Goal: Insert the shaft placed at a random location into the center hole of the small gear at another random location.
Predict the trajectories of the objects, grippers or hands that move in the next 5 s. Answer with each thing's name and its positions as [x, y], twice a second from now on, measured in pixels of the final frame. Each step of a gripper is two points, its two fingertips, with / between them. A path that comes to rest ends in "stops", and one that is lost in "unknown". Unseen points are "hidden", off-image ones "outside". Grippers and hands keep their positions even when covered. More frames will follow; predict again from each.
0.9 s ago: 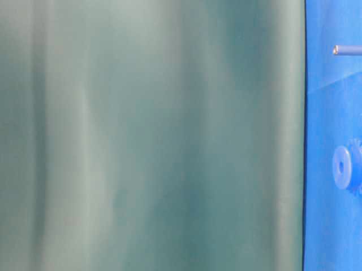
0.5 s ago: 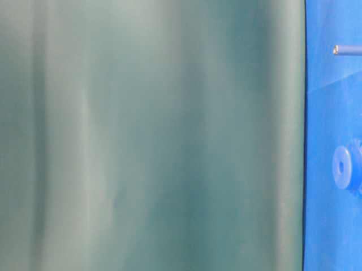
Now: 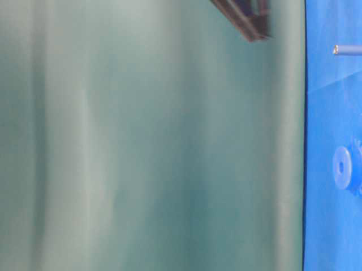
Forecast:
light blue shaft with metal tip: [356, 50] [356, 50] [356, 50] [356, 50] [329, 67] [301, 83] [293, 152] [307, 168] [324, 168] [340, 168] [355, 167]
black robot gripper: [266, 38]/[252, 40] [336, 55]/[315, 52] [348, 59]/[330, 56] [341, 58]/[335, 58] [313, 74]/[308, 73] [284, 90]/[281, 89] [276, 160]/[273, 158] [291, 177]/[287, 175] [307, 177]/[304, 175] [323, 176]/[320, 174] [338, 176]/[335, 173]

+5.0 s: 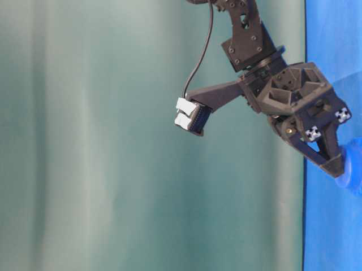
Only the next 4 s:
black robot gripper: [338, 176]/[335, 173] [338, 176]/[335, 173] [317, 178]/[305, 170] [273, 177]/[263, 169] [255, 162]/[246, 154] [254, 137]/[244, 131] [254, 117]/[243, 113] [256, 116]/[245, 112] [258, 115]/[247, 111]

